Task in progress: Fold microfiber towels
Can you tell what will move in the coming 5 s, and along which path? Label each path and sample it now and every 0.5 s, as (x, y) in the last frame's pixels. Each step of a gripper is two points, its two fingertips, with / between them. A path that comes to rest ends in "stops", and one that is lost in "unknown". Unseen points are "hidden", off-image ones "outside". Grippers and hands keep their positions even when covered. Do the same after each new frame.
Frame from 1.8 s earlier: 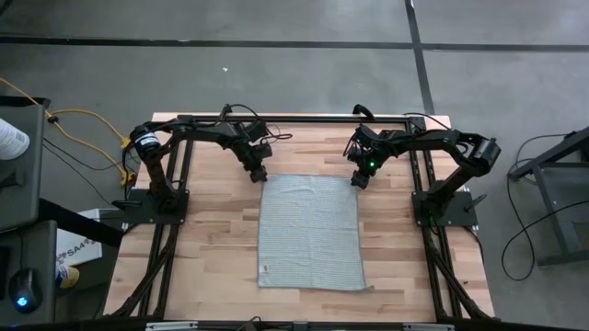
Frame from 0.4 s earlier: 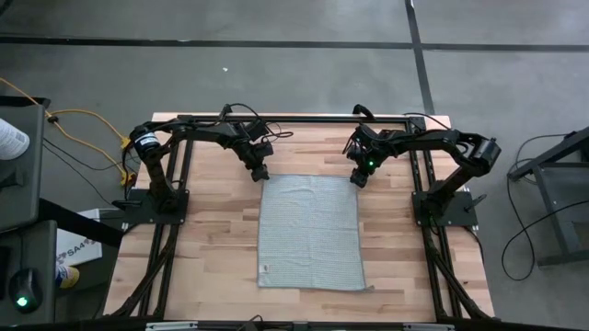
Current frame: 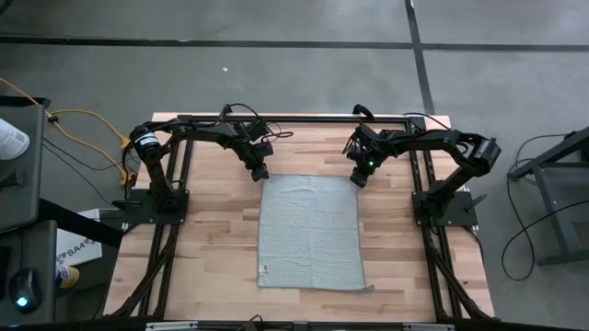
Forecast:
light blue microfiber towel: (310, 232) (310, 231) (309, 218) (310, 214) (310, 210) (311, 210) (311, 214) (311, 217) stops
robot's left gripper: (267, 177)/(268, 178) (267, 175)/(268, 175) (264, 163)/(264, 163) (262, 152)/(262, 152) (263, 158)/(263, 158) (264, 174)/(264, 174) (265, 192)/(265, 192) (262, 205)/(262, 205) (263, 212)/(263, 212) (266, 222)/(266, 222) (267, 227)/(267, 227)
robot's right gripper: (351, 180)/(351, 180) (349, 177)/(349, 177) (350, 164)/(350, 164) (354, 152)/(354, 152) (354, 159)/(355, 159) (352, 177)/(352, 177) (360, 195)/(360, 195) (360, 207)/(360, 207) (357, 221)/(357, 221) (358, 230)/(358, 230) (357, 233)/(357, 233)

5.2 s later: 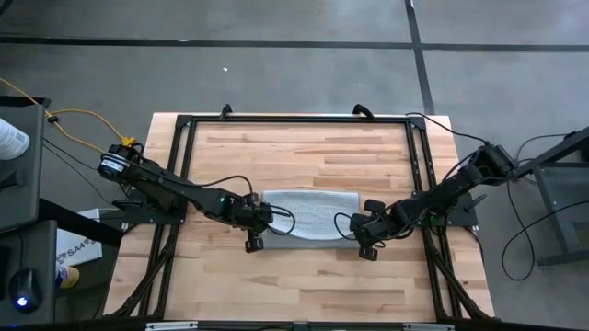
robot's left gripper: (266, 227)/(266, 227) (266, 229)/(266, 229) (267, 235)/(267, 235) (266, 238)/(266, 238) (265, 240)/(265, 240) (265, 242)/(265, 242) (264, 239)/(264, 245) (264, 238)/(264, 246) (264, 224)/(265, 232) (265, 204)/(266, 211) (266, 190)/(266, 197)
robot's right gripper: (357, 234)/(358, 234) (358, 238)/(358, 238) (357, 238)/(357, 238) (359, 239)/(359, 239) (360, 242)/(360, 242) (361, 244)/(361, 244) (358, 247)/(358, 242) (359, 249)/(359, 239) (355, 241)/(357, 231) (350, 216)/(354, 207) (350, 200)/(354, 192)

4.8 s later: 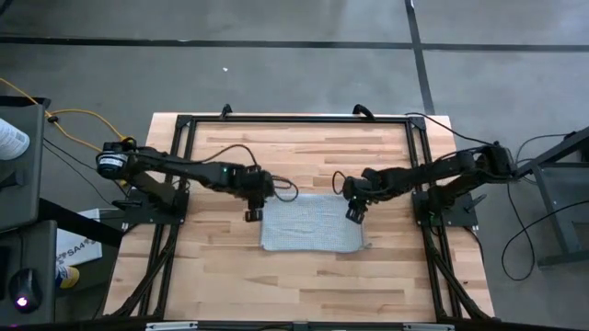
robot's right gripper: (350, 204)/(354, 195) (351, 197)/(354, 189) (350, 195)/(353, 188) (353, 191)/(355, 185) (357, 197)/(359, 191) (355, 198)/(357, 193) (354, 199)/(356, 194) (352, 204)/(354, 198) stops

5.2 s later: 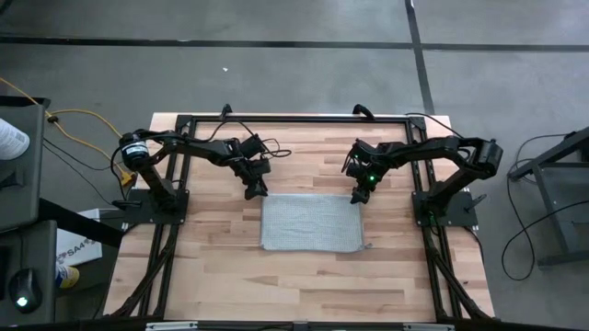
light blue microfiber towel: (311, 222) (311, 222) (311, 222) (311, 222) (311, 222) (311, 222) (311, 222) (311, 217) (310, 200) stops
robot's left gripper: (267, 191)/(267, 196) (266, 195)/(266, 196) (266, 195)/(266, 198) (265, 197)/(265, 202) (268, 196)/(268, 200) (268, 197)/(268, 200) (268, 199)/(268, 199) (268, 193)/(268, 193) (264, 173)/(264, 173) (263, 170)/(263, 170) (263, 189)/(263, 189)
robot's right gripper: (356, 205)/(359, 200) (357, 202)/(358, 200) (357, 202)/(358, 199) (357, 202)/(358, 199) (357, 202)/(358, 199) (357, 202)/(358, 199) (358, 200)/(358, 199) (349, 190)/(349, 190) (348, 172)/(348, 172) (352, 169)/(352, 169) (352, 186)/(352, 186)

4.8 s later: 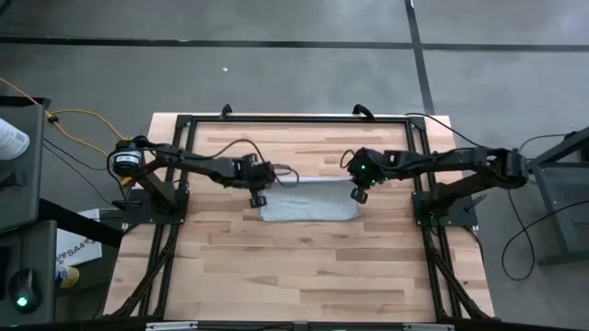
light blue microfiber towel: (308, 200) (308, 202) (308, 204) (308, 205) (308, 207) (309, 209) stops
robot's left gripper: (263, 181)/(263, 181) (264, 197)/(264, 197) (266, 203)/(266, 203) (266, 205)/(266, 205) (266, 207)/(266, 207) (265, 213)/(265, 213) (265, 214)/(265, 214) (265, 217)/(265, 217) (265, 218)/(265, 218) (265, 218)/(265, 221) (265, 216)/(265, 223)
robot's right gripper: (352, 180)/(352, 180) (354, 190)/(354, 190) (355, 196)/(355, 196) (354, 206)/(354, 206) (353, 208)/(353, 208) (355, 210)/(355, 210) (358, 213)/(358, 213) (356, 217)/(356, 217) (356, 219)/(356, 219) (357, 222)/(357, 220) (356, 225)/(357, 217)

